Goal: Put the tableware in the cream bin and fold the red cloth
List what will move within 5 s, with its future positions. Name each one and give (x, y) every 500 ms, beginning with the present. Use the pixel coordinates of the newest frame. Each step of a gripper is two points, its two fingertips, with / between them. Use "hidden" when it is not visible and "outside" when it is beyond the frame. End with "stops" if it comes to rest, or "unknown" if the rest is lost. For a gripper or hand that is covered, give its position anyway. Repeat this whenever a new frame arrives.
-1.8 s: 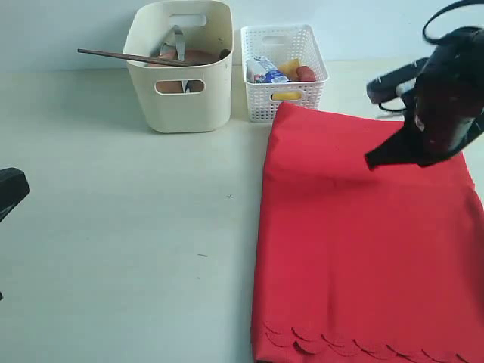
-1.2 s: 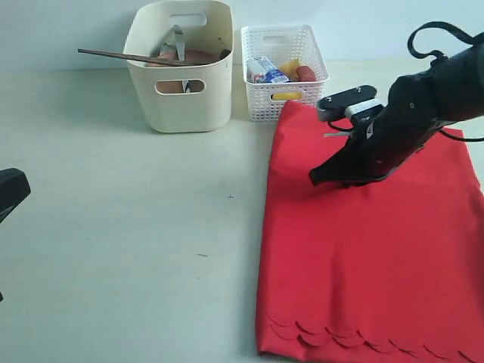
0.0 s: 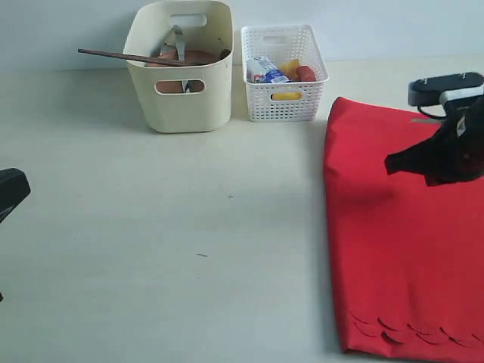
red cloth: (448, 237) (430, 187) (421, 157) (421, 149) (416, 137) (410, 126) stops
robot's left gripper: (106, 134)/(106, 134) (106, 134)/(106, 134) (106, 134)/(106, 134) (106, 134)/(106, 134) (106, 134)/(106, 134) (106, 134)/(106, 134) (106, 134)/(106, 134) (104, 133)/(105, 133) outside outside outside
robot's right gripper: (429, 180)/(430, 180) (395, 158)/(395, 158) (401, 117)/(402, 117) (452, 145)/(452, 145) (434, 118)/(434, 118) (461, 78)/(461, 78) outside outside outside stops

